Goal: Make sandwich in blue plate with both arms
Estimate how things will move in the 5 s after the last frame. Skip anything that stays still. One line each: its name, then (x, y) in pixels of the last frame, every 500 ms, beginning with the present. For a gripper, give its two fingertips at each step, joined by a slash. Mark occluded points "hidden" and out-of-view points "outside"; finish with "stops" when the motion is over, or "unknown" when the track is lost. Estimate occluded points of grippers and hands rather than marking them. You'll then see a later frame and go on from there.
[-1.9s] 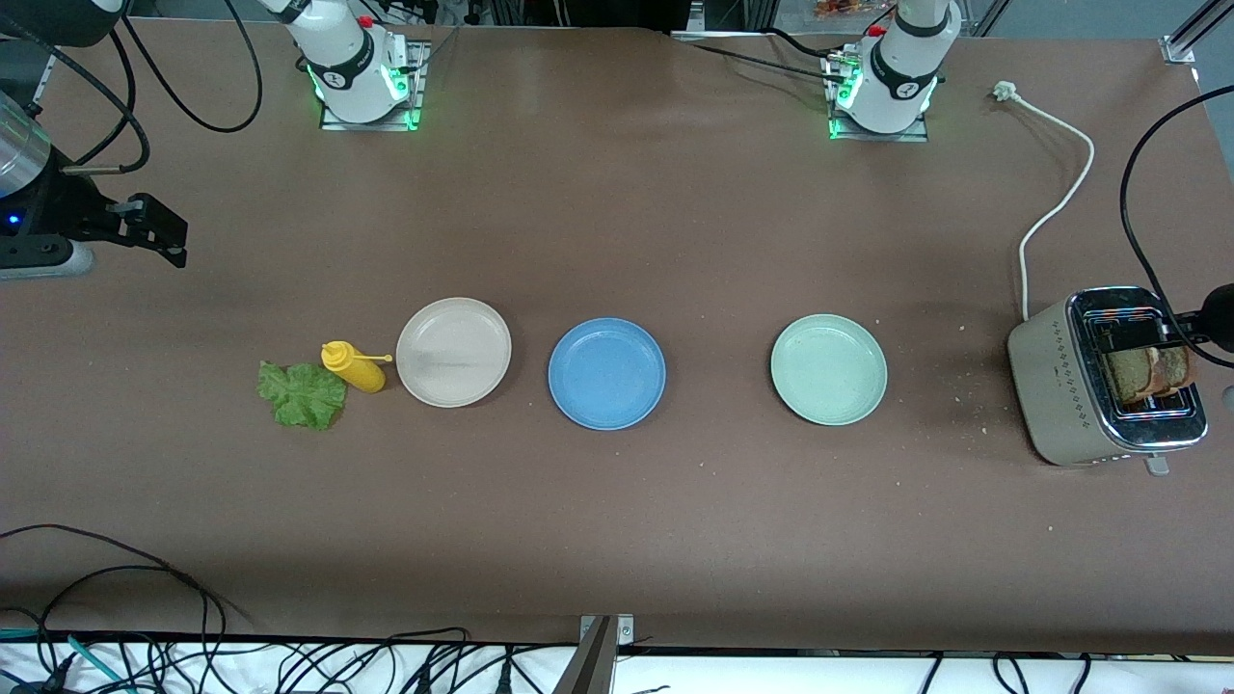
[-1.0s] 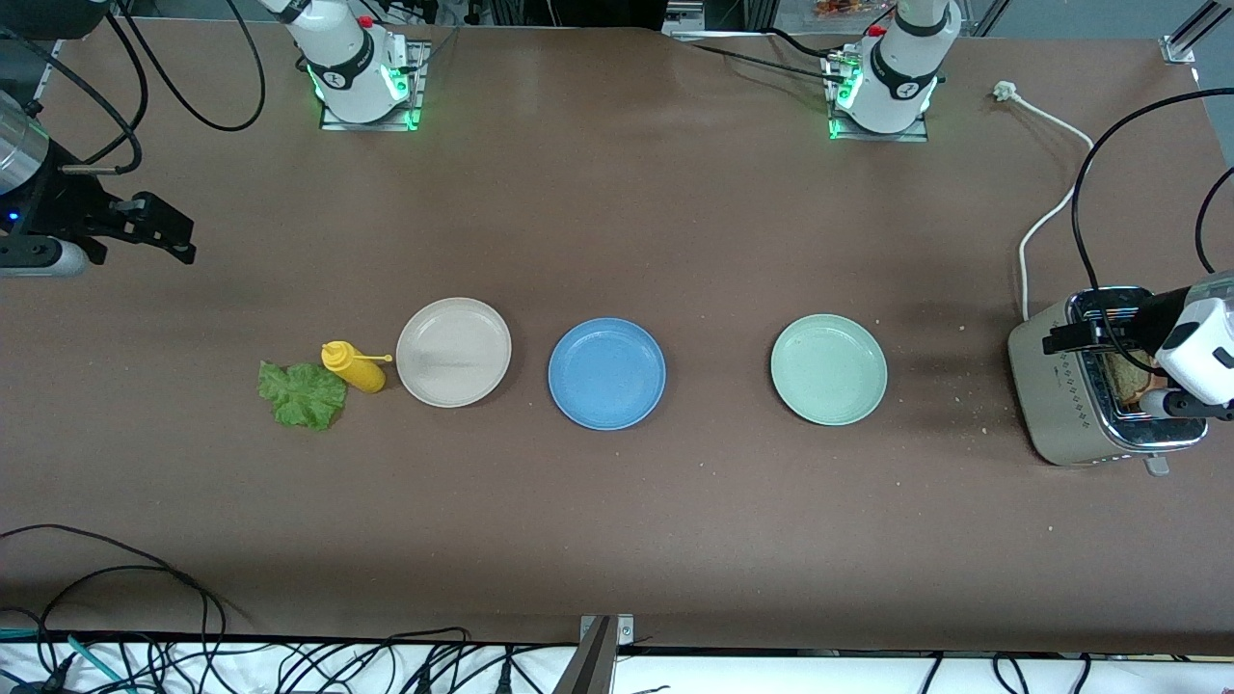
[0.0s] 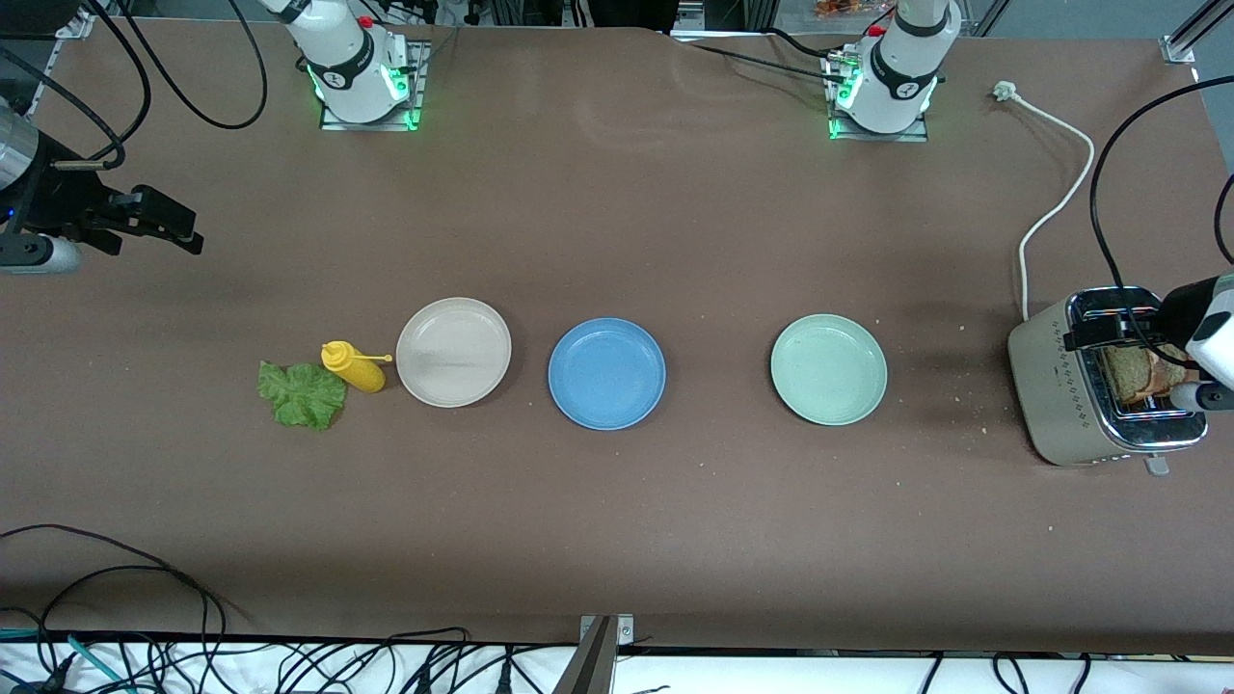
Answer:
robot's left gripper: (1062, 343)/(1128, 341) (1070, 340)/(1137, 338) (1070, 337)/(1137, 335) (1070, 337)/(1137, 335) (1072, 336)/(1139, 334) (1072, 336)/(1139, 334) (1070, 336)/(1136, 334) (1069, 336)/(1136, 334) (1069, 336)/(1135, 334) (1074, 336)/(1140, 333) (1115, 348)/(1178, 342)

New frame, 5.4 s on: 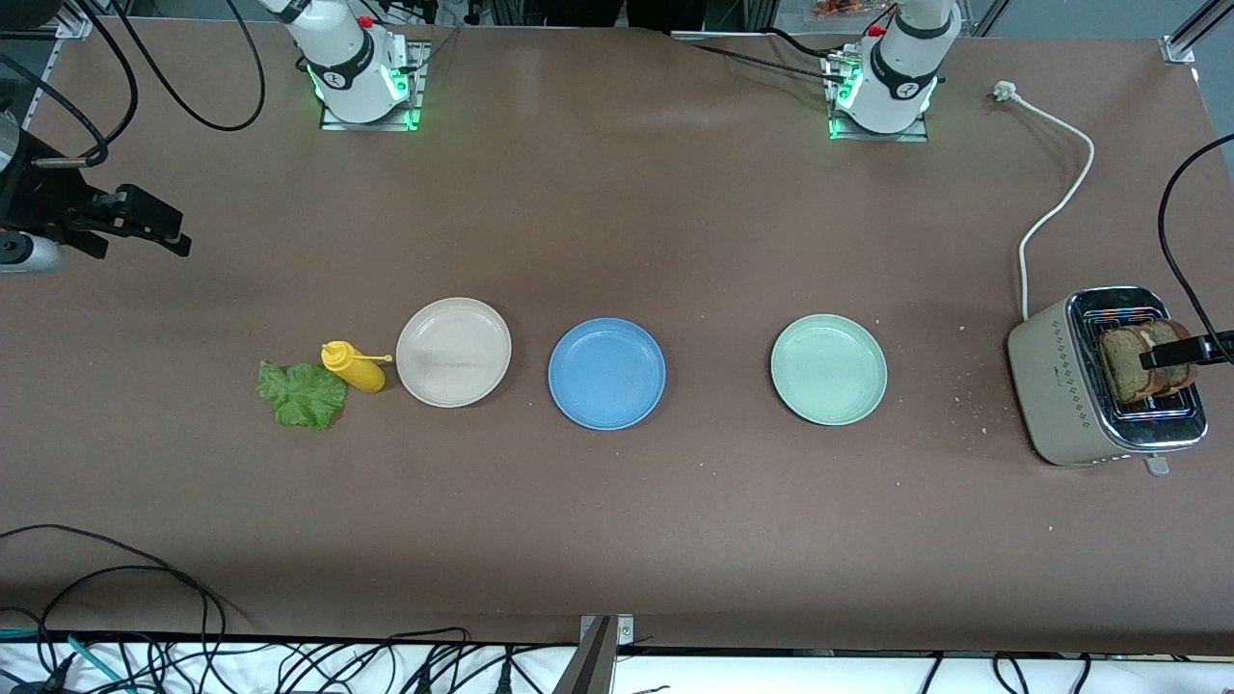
toasted bread slice: (1128, 366) (1129, 365) (1128, 364) (1126, 364) (1137, 351) (1142, 328) (988, 332) (838, 336) (757, 347) (676, 358) (599, 369)
robot's left gripper: (1136, 362)/(1196, 355) (1113, 371)/(1168, 364) (1101, 371)/(1152, 365) (1107, 364)/(1131, 361) (1118, 361)/(1127, 360) (1183, 305)/(1190, 304) (1089, 280)/(1095, 279) (848, 325)/(853, 322) (666, 339)/(670, 336) (602, 346)/(607, 343) (595, 355)/(599, 353)

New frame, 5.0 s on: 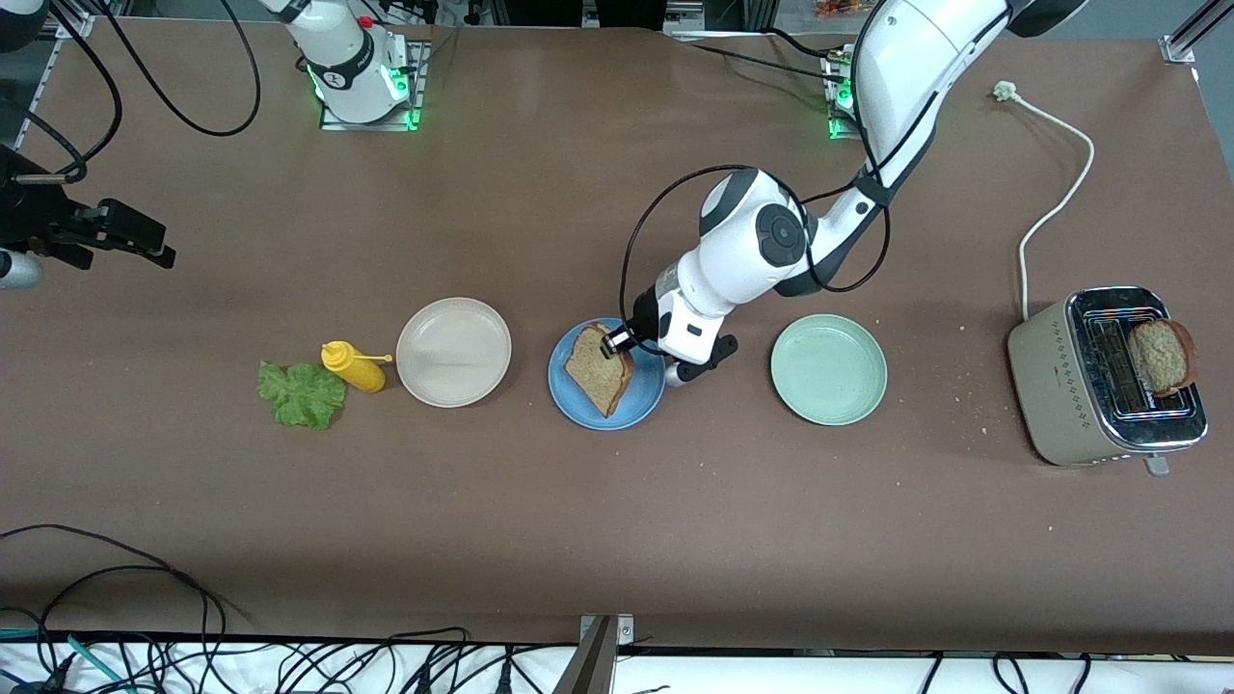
robot's left gripper: (596, 355)/(600, 352) (586, 358)/(590, 356) (583, 363)/(587, 361) (580, 366)/(584, 364) (579, 368)/(585, 365) (575, 373)/(601, 359) (589, 353)/(625, 339) (609, 350)/(656, 335) (717, 356)/(772, 337) (874, 340)/(936, 325) (978, 296)/(1047, 290)

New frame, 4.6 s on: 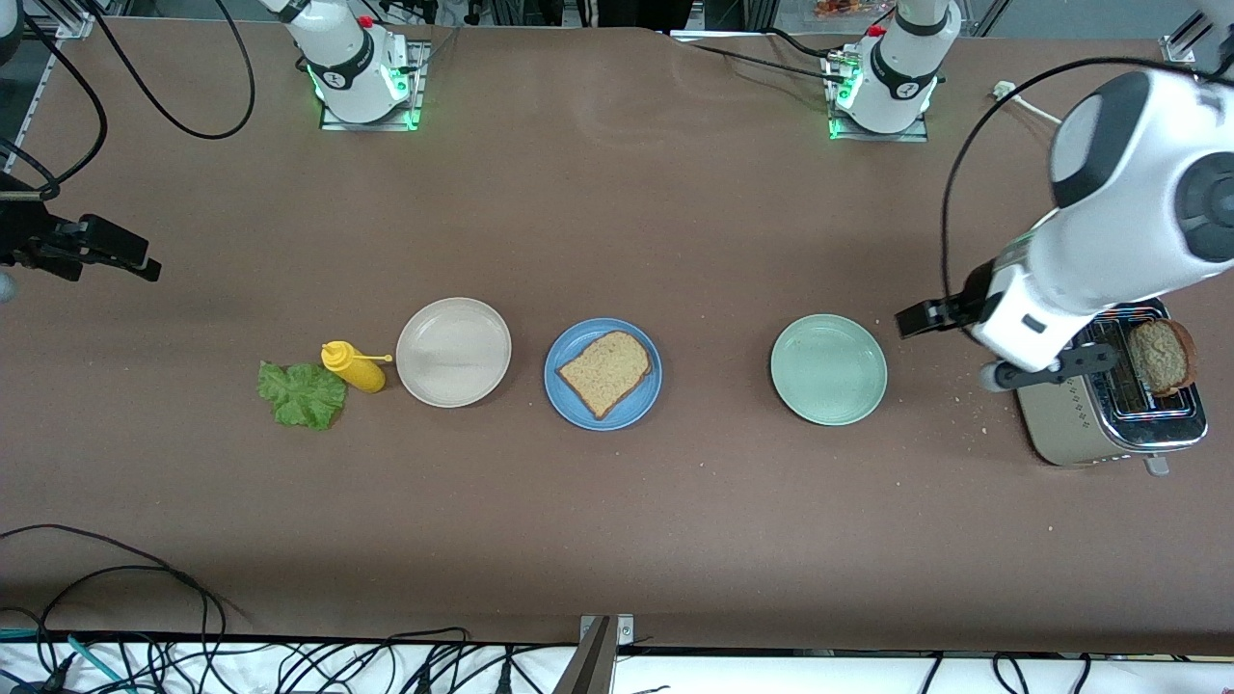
green lettuce leaf: (301, 393) (301, 393) (301, 393) (301, 393) (301, 393) (301, 393) (300, 393) (293, 393) (260, 363) (330, 349) (399, 336)
robot's left gripper: (897, 331)/(962, 319) (990, 292)/(1060, 286) (1006, 284)/(1074, 279) (1009, 267)/(1077, 265) (1021, 285)/(1091, 279) (1024, 283)/(1094, 277) (1018, 284)/(1087, 279) stops
robot's right gripper: (81, 273)/(154, 274) (80, 277)/(152, 278) (119, 301)/(190, 302) (156, 314)/(224, 312) (195, 365)/(256, 360) (234, 401)/(287, 394) (262, 408)/(309, 403) (277, 408)/(289, 406) (238, 369)/(241, 368) (243, 314)/(247, 314) (351, 313)/(355, 313)

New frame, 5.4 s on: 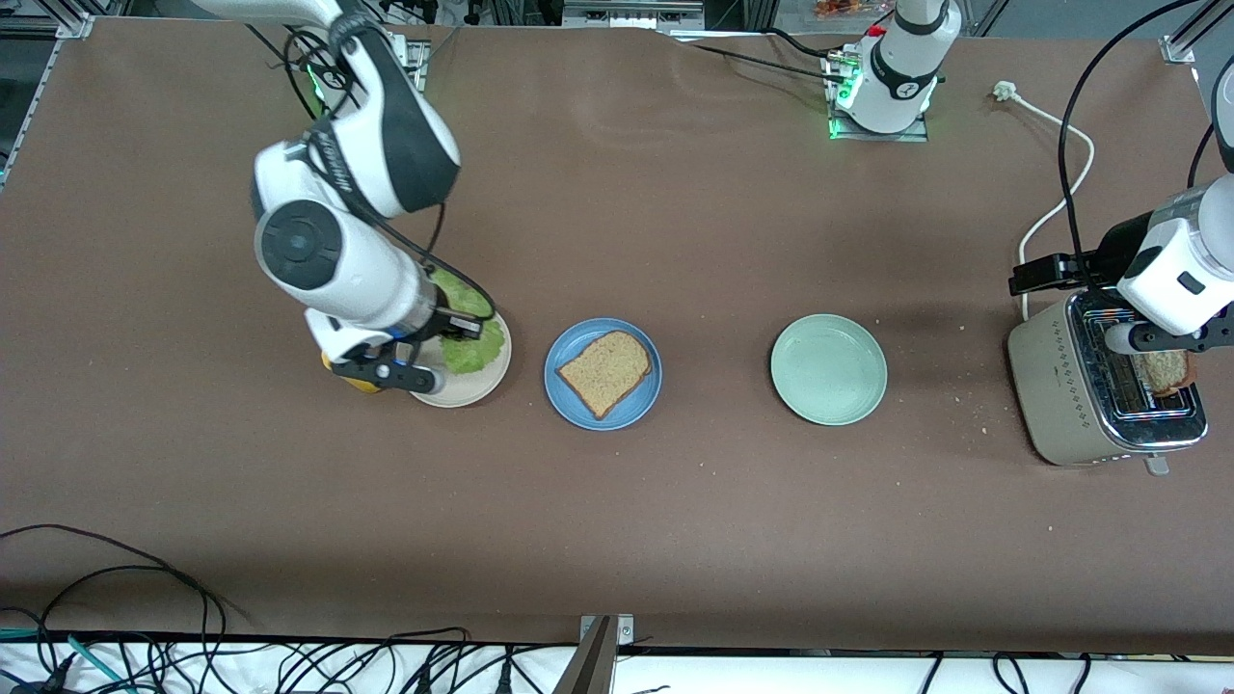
green lettuce leaf: (461, 324) (522, 346) (582, 368) (597, 379) (595, 386) stops
robot's right gripper: (450, 332)/(453, 333) (553, 363)/(556, 364) (589, 369)/(592, 370) (590, 380)/(592, 381) (586, 380)/(592, 384) (562, 379)/(594, 398) (534, 380)/(584, 402) (447, 381)/(505, 390) (352, 370)/(411, 348) (273, 378)/(318, 332) (257, 386)/(280, 331)

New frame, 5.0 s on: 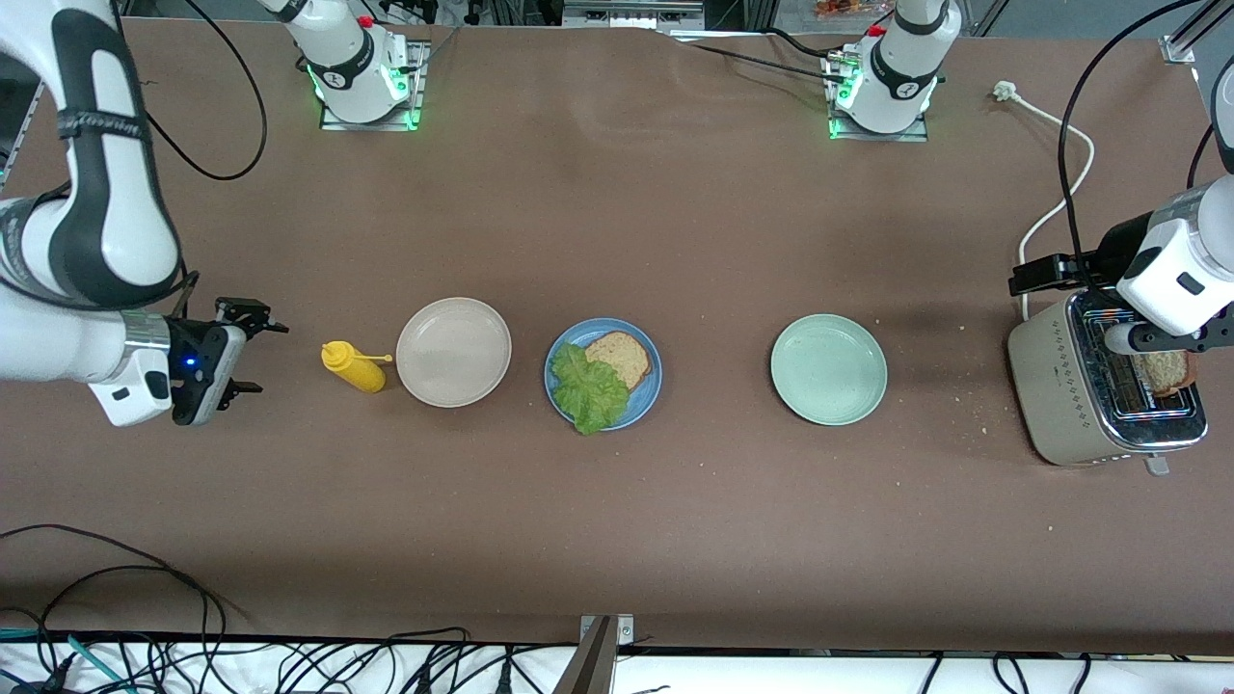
yellow mustard bottle: (355, 366) (355, 366) (355, 366) (357, 365) (360, 364) (361, 364) (361, 369) (356, 379) (348, 385) (363, 386) (397, 384)
robot's right gripper: (257, 385)/(282, 331) (275, 392)/(282, 339) (317, 391)/(318, 341) (359, 390)/(360, 342) (374, 390)/(374, 341) (370, 398)/(370, 348) (381, 398)/(380, 353) (389, 392)/(389, 375) (360, 399)/(359, 387) (355, 387)/(357, 376) (370, 376)/(375, 365)

